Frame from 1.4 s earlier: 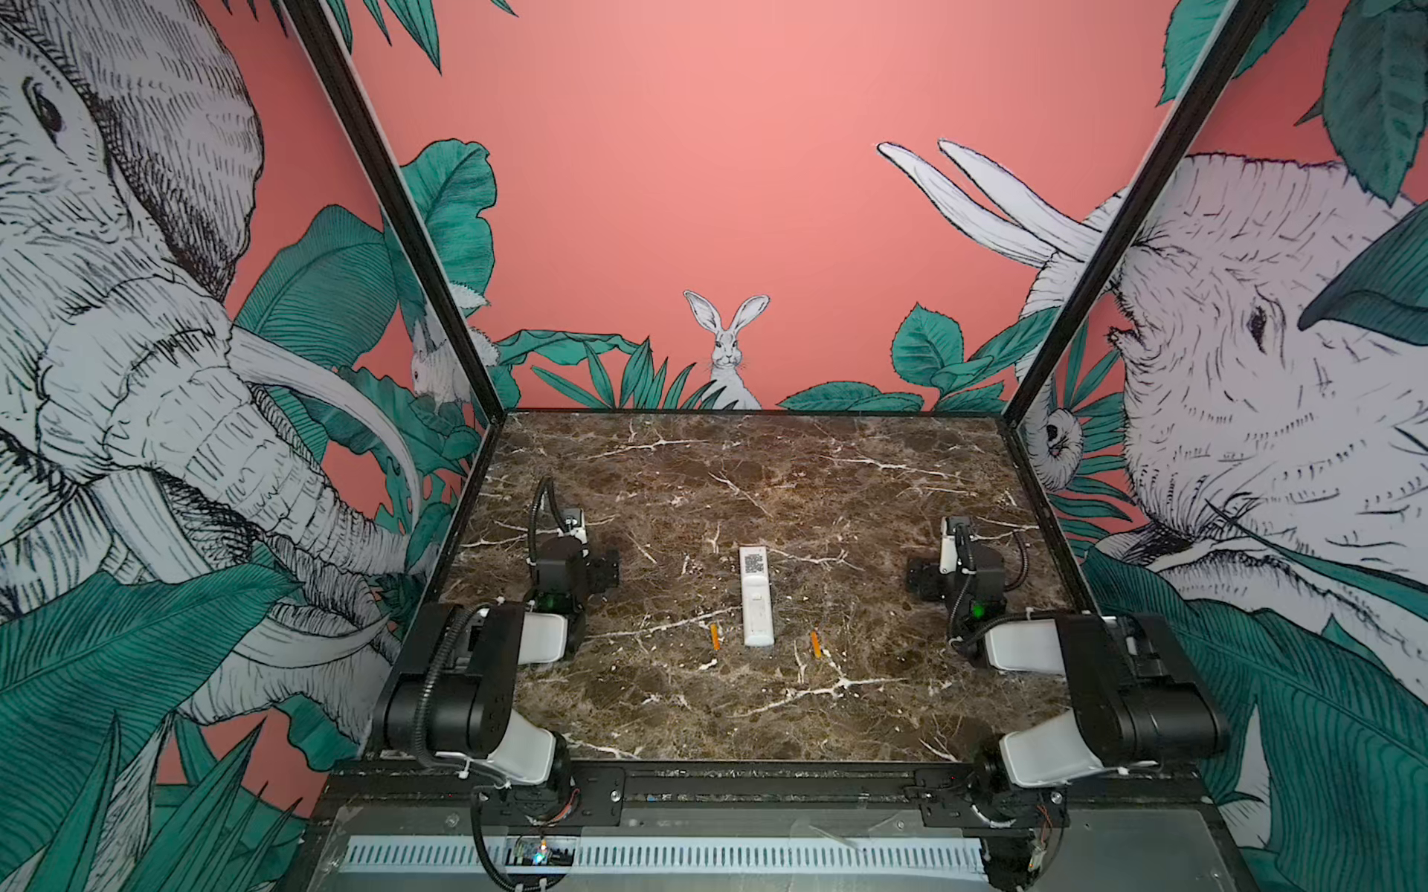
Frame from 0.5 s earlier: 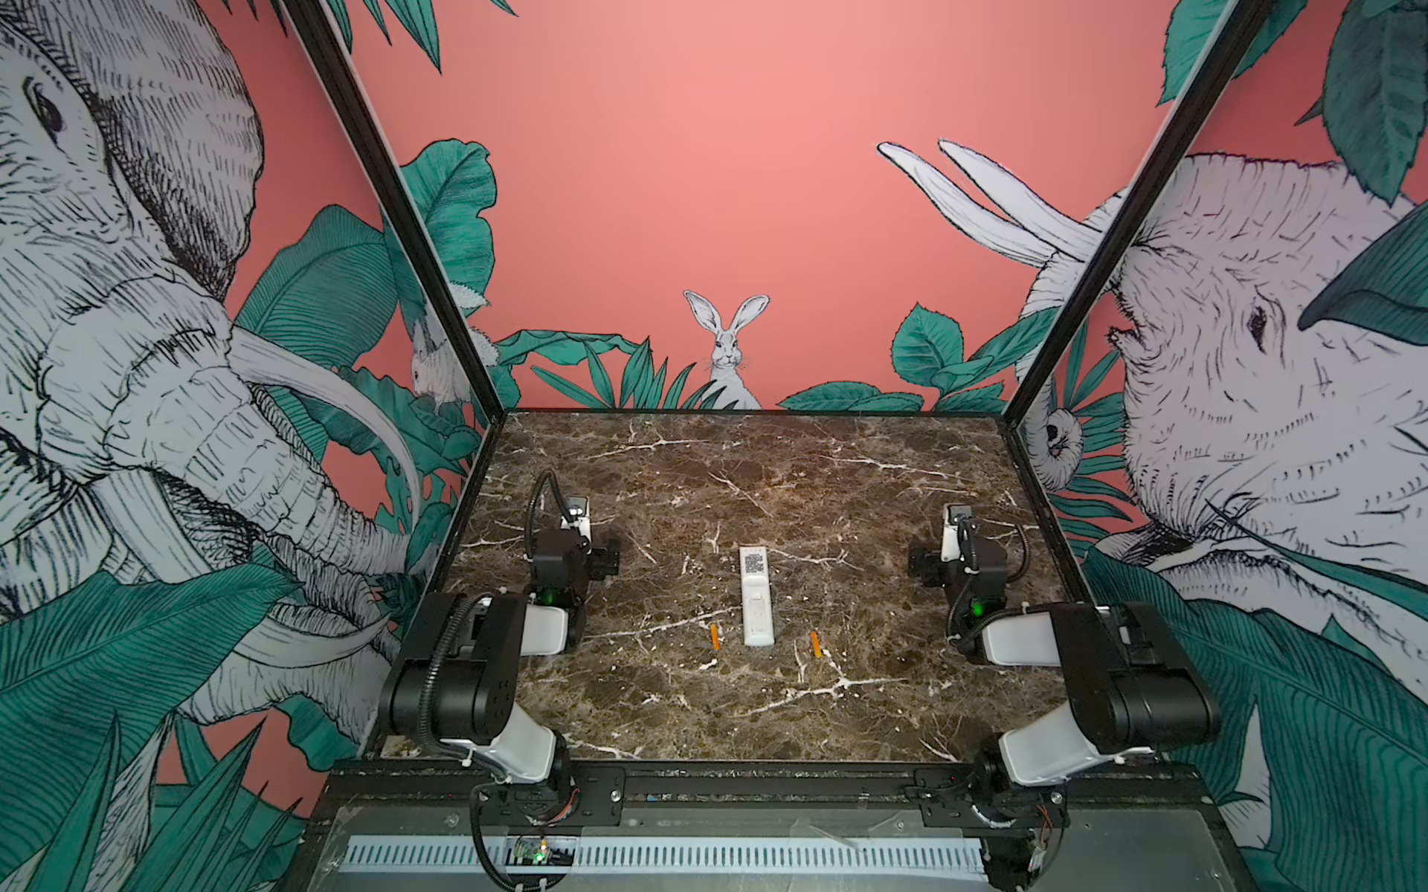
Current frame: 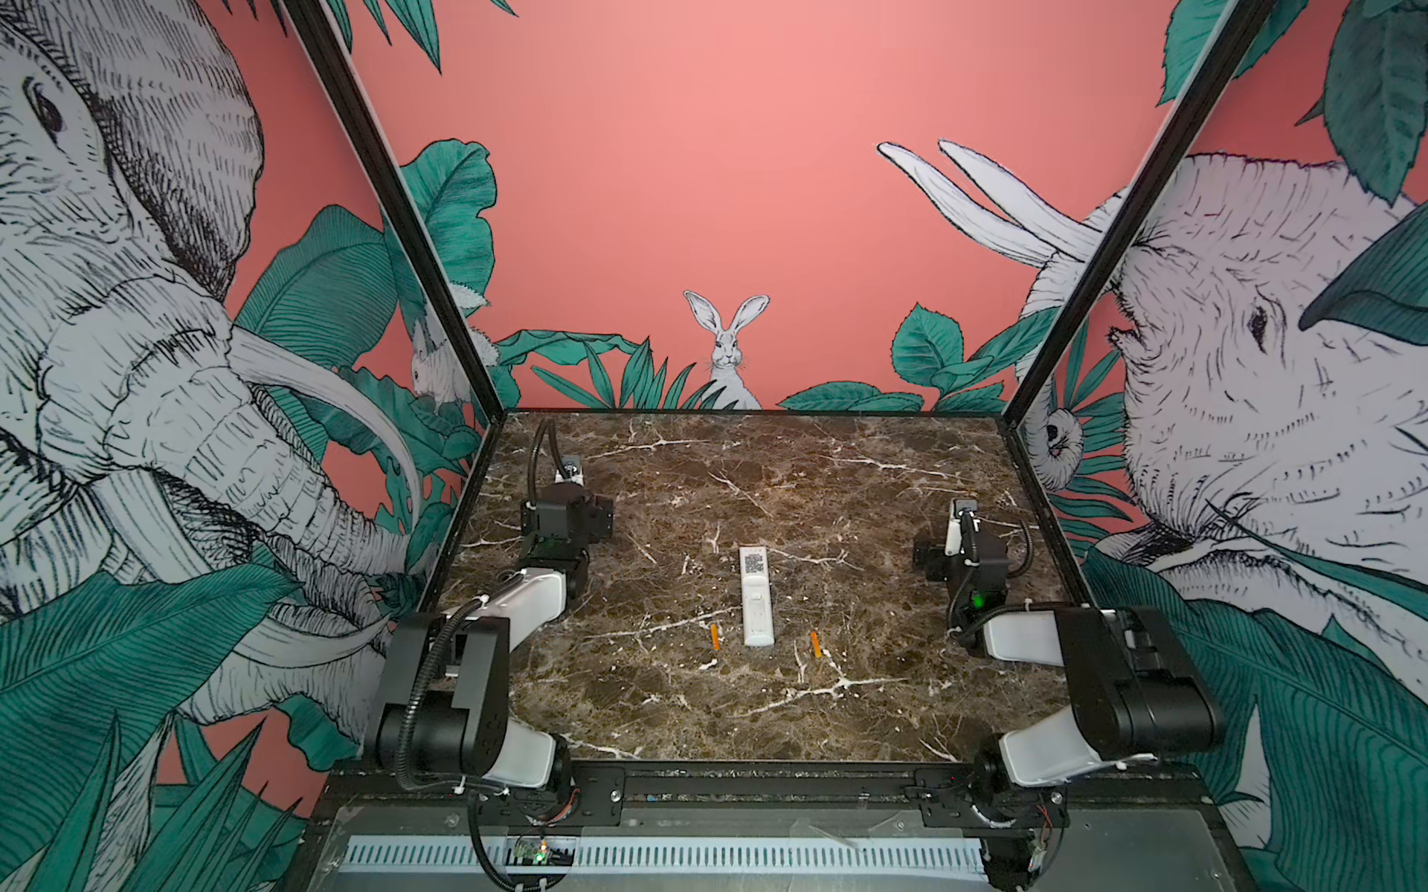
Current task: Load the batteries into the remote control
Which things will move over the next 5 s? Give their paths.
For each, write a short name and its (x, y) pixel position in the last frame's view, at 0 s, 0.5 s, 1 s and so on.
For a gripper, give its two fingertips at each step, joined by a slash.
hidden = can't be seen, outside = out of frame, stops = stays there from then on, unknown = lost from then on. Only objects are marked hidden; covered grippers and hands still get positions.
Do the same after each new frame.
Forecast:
white remote control: (756, 595) (756, 595) (756, 595) (756, 595) (756, 595) hidden (749, 591) (731, 580) (706, 570) (698, 564) (696, 562)
white battery cover: (759, 622) (759, 622) (759, 622) (759, 622) (759, 622) hidden (754, 617) (741, 603) (721, 594) (712, 591) (710, 589)
robot's left gripper: (539, 497)/(593, 497) (550, 490)/(607, 490) (582, 534)/(640, 535) (599, 565)/(655, 566) (593, 568)/(650, 566) (590, 568)/(647, 567) (590, 565)/(647, 564) (618, 565)/(670, 565) (667, 566)/(701, 563) (688, 556)/(697, 555) (687, 552)/(693, 551)
robot's right gripper: (920, 529)/(974, 531) (870, 492)/(926, 481) (805, 595)/(850, 572) (804, 640)/(839, 624) (742, 642)/(770, 623) (732, 625)/(771, 608) (741, 633)/(775, 620) (749, 639)/(771, 628) (712, 620)/(732, 605) (703, 618)/(723, 602) (697, 616)/(731, 591)

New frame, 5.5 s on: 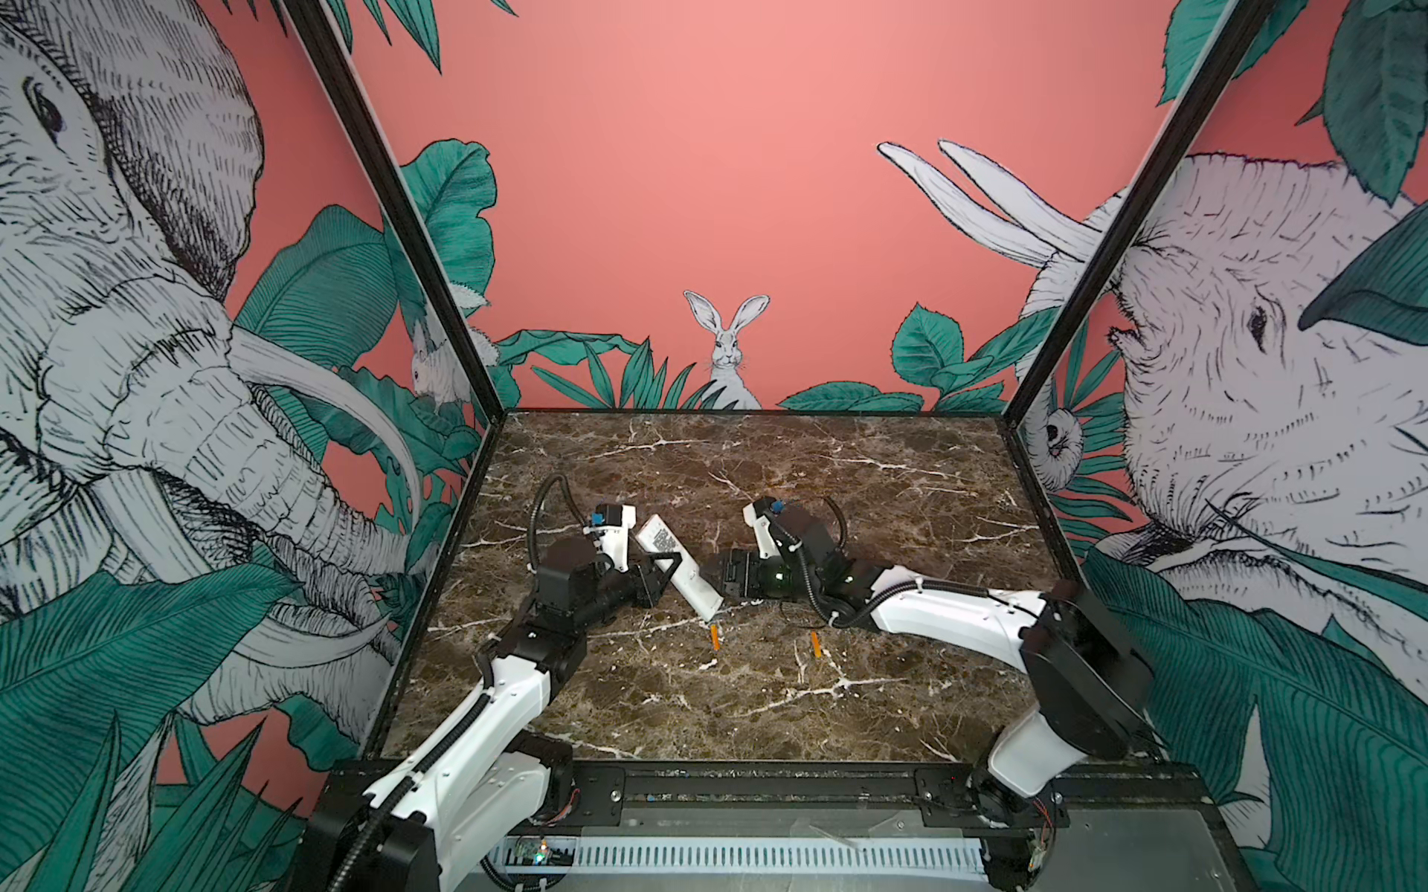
white remote control: (678, 566) (662, 562) (645, 560) (640, 573) (642, 567) (639, 543) (636, 526) (629, 521) (620, 524) (611, 526) (608, 526)
white battery cover: (701, 593) (685, 587) (667, 584) (658, 597) (665, 596) (690, 600) (703, 602) (703, 602) hidden hidden hidden
robot's left gripper: (671, 556)/(677, 556) (650, 551)/(657, 551) (639, 552)/(647, 552) (631, 565)/(639, 565) (639, 564)/(647, 565) (638, 535)/(647, 536) (622, 500)/(632, 500) (614, 512)/(624, 513) (609, 519)/(619, 520) stops
robot's right gripper: (699, 573)/(734, 577) (671, 566)/(702, 576) (658, 570)/(691, 581) (652, 581)/(693, 583) (664, 582)/(706, 578) (702, 588)/(745, 585) (718, 610)/(757, 600) (704, 645)/(731, 633) stops

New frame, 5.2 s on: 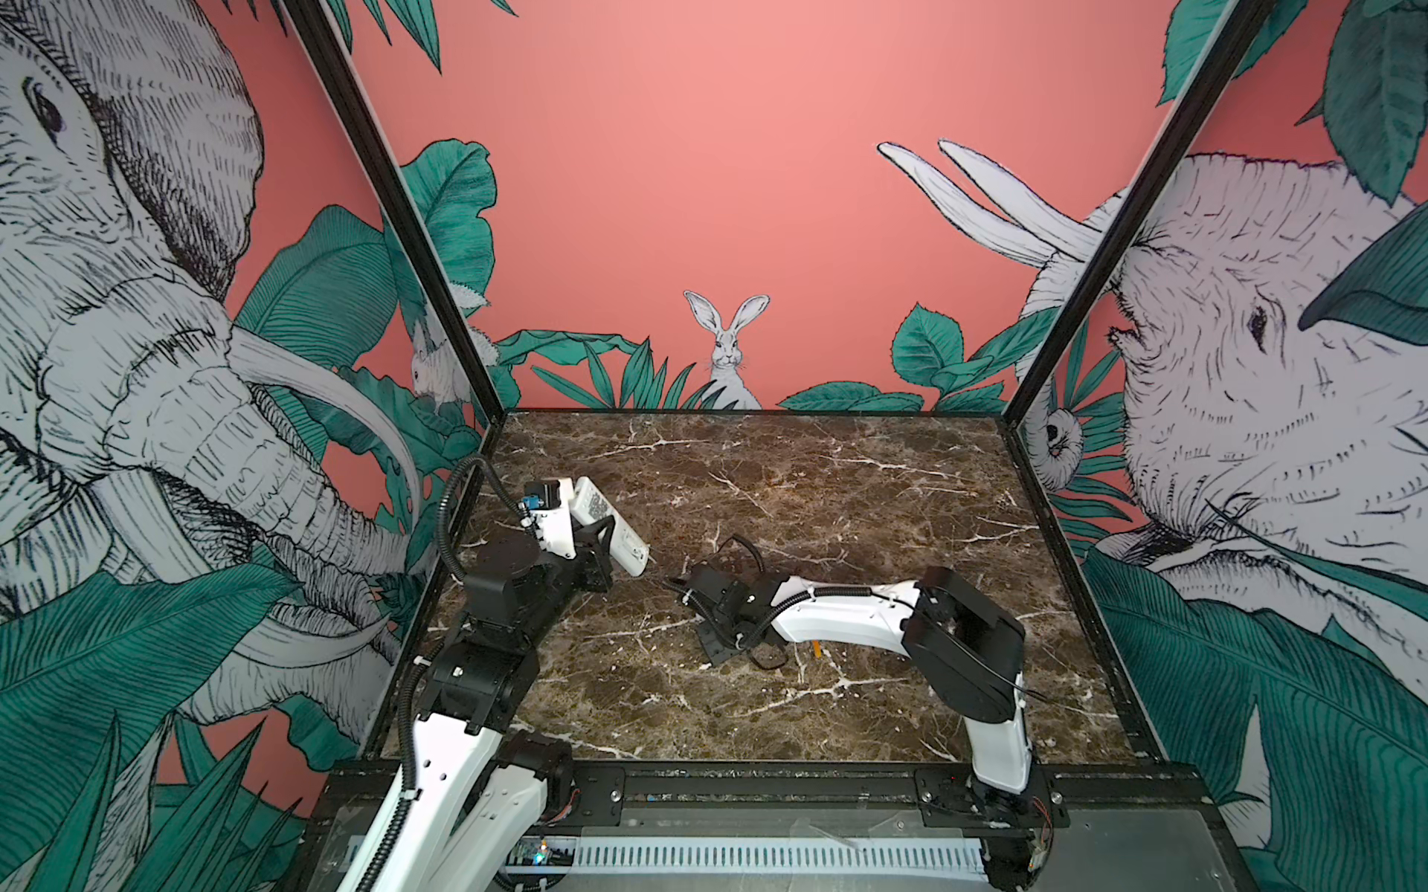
white remote control: (609, 526) (640, 533) (658, 537) (659, 545) stops
robot's left gripper: (601, 518)/(611, 518) (633, 521)/(642, 522) (656, 528)/(663, 529) stops
robot's right gripper: (714, 642)/(722, 639) (745, 646)/(751, 643) (746, 648)/(774, 629) (735, 646)/(767, 625) (747, 639)/(759, 631) (747, 637)/(757, 631) (748, 641)/(758, 634) (752, 647)/(761, 641) (751, 647)/(759, 642) (752, 646)/(756, 643) (769, 652)/(772, 650)

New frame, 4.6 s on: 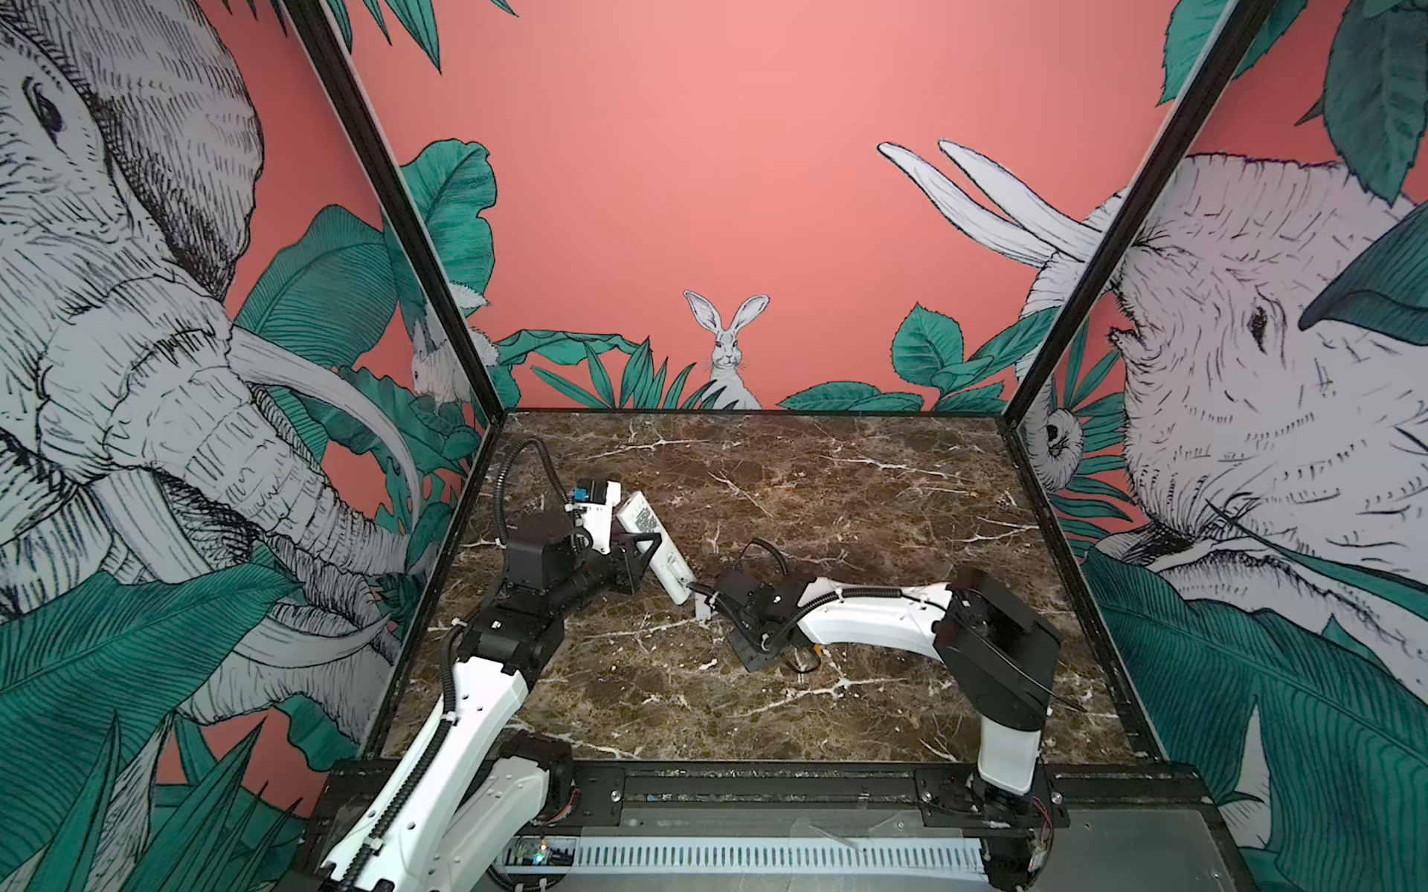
white remote control: (656, 546) (666, 553) (679, 563) (692, 571) (701, 570) stops
orange battery: hidden (770, 636) (758, 631) (742, 624) (735, 612) (737, 597) (743, 590) (739, 589) hidden hidden hidden
robot's left gripper: (649, 535)/(657, 536) (655, 537)/(662, 538) (676, 546)/(682, 547) (686, 556)/(691, 557) (691, 557)/(696, 557) (698, 551)/(701, 550) stops
robot's right gripper: (753, 645)/(756, 643) (772, 653)/(775, 651) (770, 646)/(772, 644) (745, 639)/(748, 636) (736, 631)/(738, 628) (742, 615)/(744, 613) (750, 613)/(752, 611) (750, 610)/(752, 608) (745, 604)/(748, 603) stops

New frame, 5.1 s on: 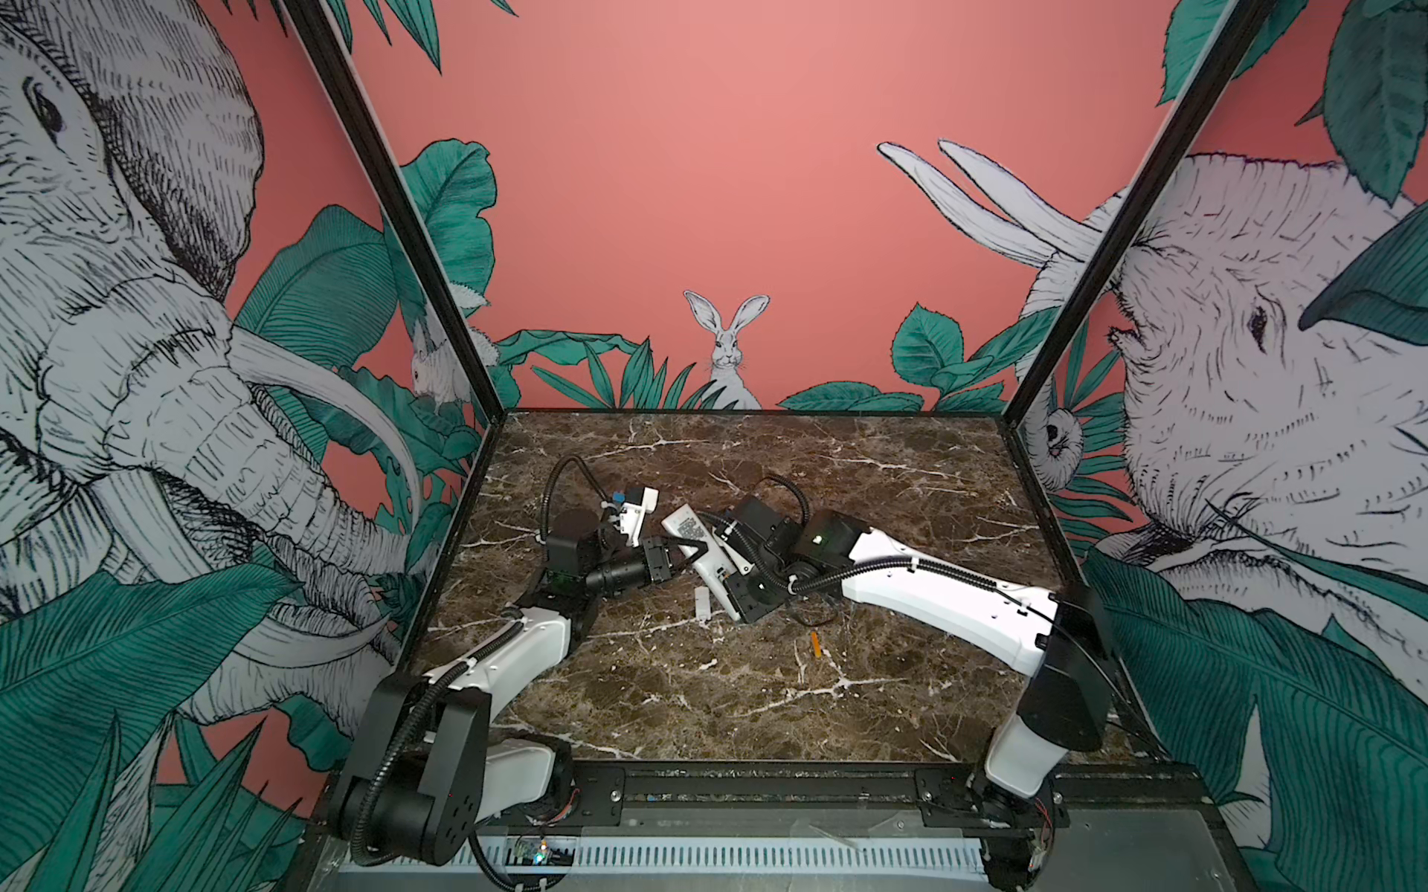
white remote control: (707, 564) (704, 561) (699, 559) (695, 557) (694, 557) (693, 557) (692, 557) (690, 557) stops
robot's right gripper: (738, 600)/(744, 597) (733, 597)/(748, 589) (728, 600)/(746, 589) (721, 586)/(735, 577) (722, 588)/(732, 581) (725, 586)/(732, 582) (723, 586)/(728, 582) (719, 584)/(723, 581) (715, 581)/(718, 578) stops

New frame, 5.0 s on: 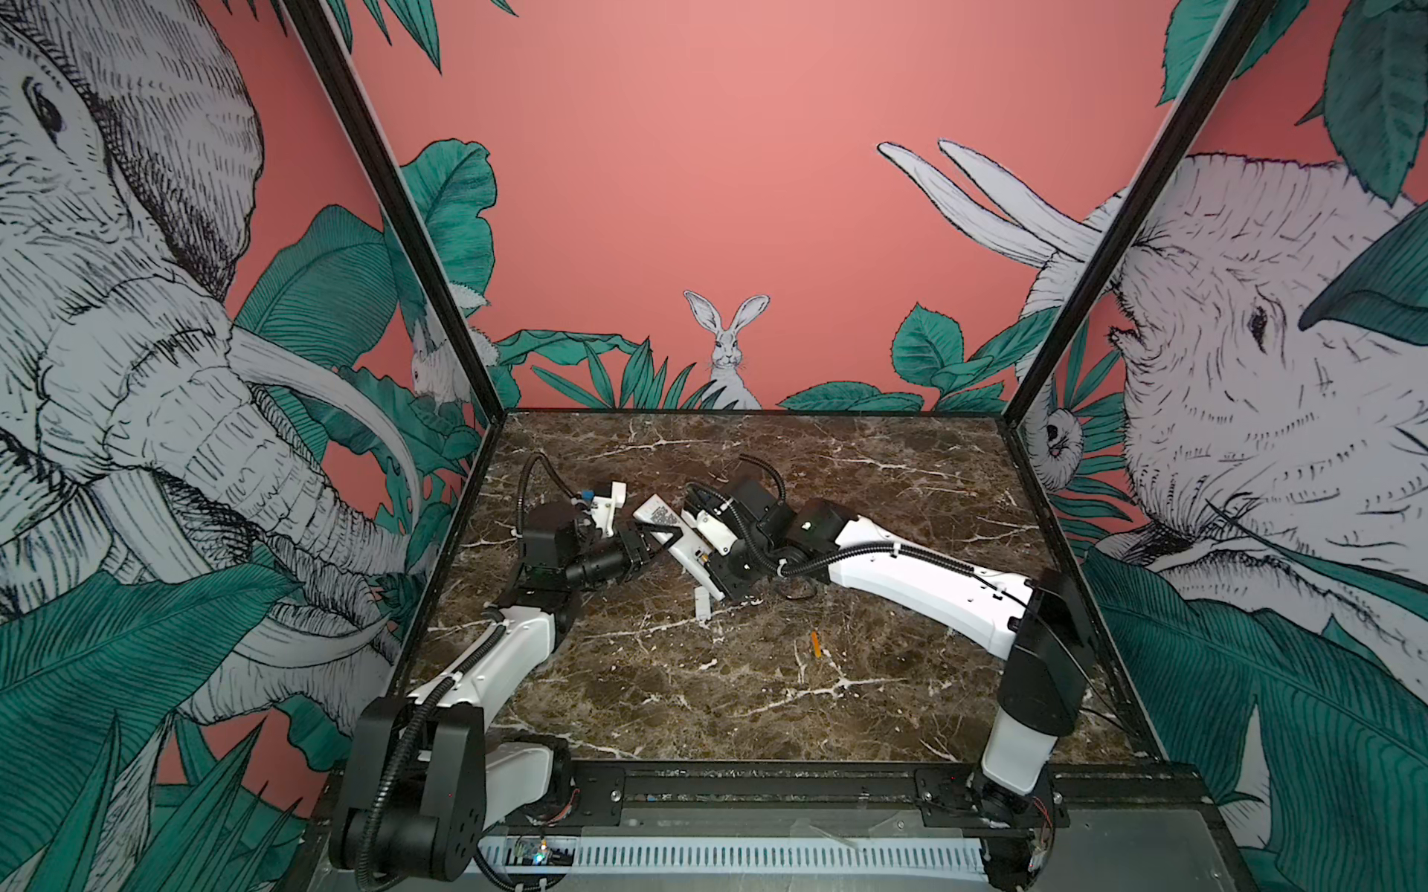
white remote control: (683, 549) (689, 554) (692, 557) (697, 556) (704, 556) (705, 557) (706, 558) (705, 562) (698, 569) (707, 566) (727, 570)
orange battery: hidden hidden (713, 576) (719, 579) (727, 582) (730, 585) (730, 587) (728, 590) (718, 595) (726, 593) (744, 597)
robot's left gripper: (678, 535)/(681, 532) (679, 539)/(683, 536) (686, 545)/(690, 543) (694, 542)/(696, 542) (699, 541)/(702, 542) (701, 545)/(703, 546) (701, 546)/(704, 547) (702, 546)/(705, 547) (691, 553)/(696, 552) (702, 551)/(706, 551) (722, 555)/(727, 555)
robot's right gripper: (708, 574)/(712, 572) (711, 580)/(715, 576) (722, 586)/(737, 571) (719, 597)/(744, 573) (723, 593)/(739, 578) (730, 595)/(743, 583) (728, 598)/(746, 579) (755, 601)/(788, 571) (793, 616)/(828, 599) (805, 639)/(835, 627) (790, 636)/(825, 621)

